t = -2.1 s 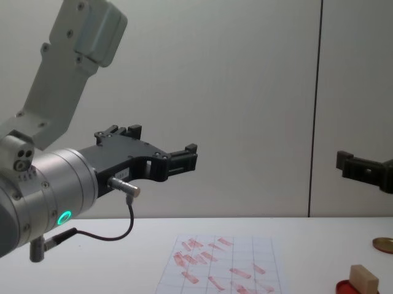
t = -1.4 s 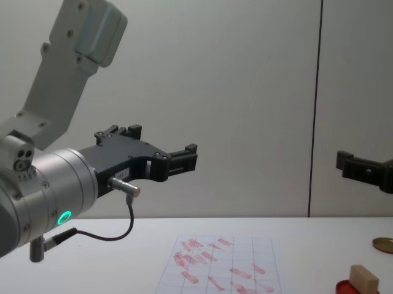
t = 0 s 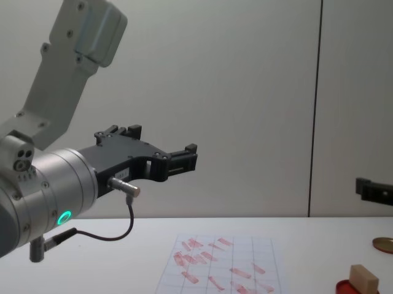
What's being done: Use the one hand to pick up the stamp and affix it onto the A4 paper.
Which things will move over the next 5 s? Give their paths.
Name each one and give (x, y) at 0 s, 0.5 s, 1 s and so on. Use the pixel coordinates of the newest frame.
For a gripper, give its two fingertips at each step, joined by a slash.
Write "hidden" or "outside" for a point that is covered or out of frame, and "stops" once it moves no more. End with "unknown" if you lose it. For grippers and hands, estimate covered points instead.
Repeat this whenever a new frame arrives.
wooden block stamp: (364, 281) (364, 281) (364, 281) (364, 281) (364, 281) (365, 282) (368, 284) (368, 282) (355, 258) (318, 215) (269, 235)
right gripper: (359, 186)/(392, 184) (360, 209)/(392, 208) (349, 234)/(389, 230) (341, 256)/(386, 252) (344, 271)/(382, 267) (353, 277)/(375, 274) (357, 281)/(373, 277) (357, 280)/(372, 276) (347, 255)/(361, 253) (311, 211)/(324, 209) (262, 233)/(274, 229)

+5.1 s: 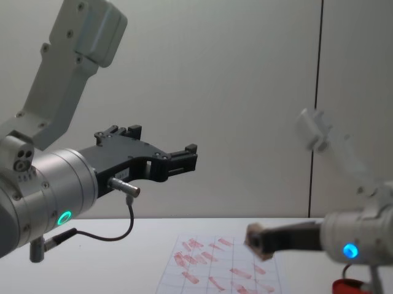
wooden block stamp: (259, 242) (234, 280) (226, 291) (225, 293) (225, 293) (224, 262) (247, 205) (295, 193) (339, 216) (351, 251) (355, 267)
right gripper: (252, 241)/(264, 236) (227, 281)/(240, 276) (219, 292)/(234, 289) (219, 293)/(234, 292) (220, 293)/(234, 293) (217, 265)/(232, 261) (238, 209)/(253, 203) (285, 196)/(301, 191) (329, 218)/(346, 214) (342, 254)/(359, 249) (342, 268)/(363, 263)

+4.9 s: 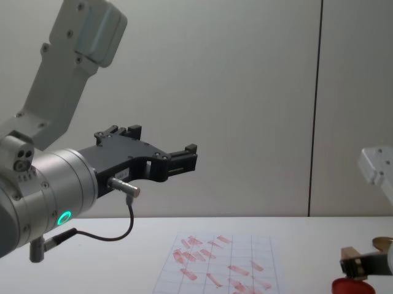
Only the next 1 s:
wooden block stamp: (354, 264) (356, 278) (356, 278)
right gripper: (344, 266)/(362, 261) (335, 276)/(368, 270) (327, 251)/(375, 241)

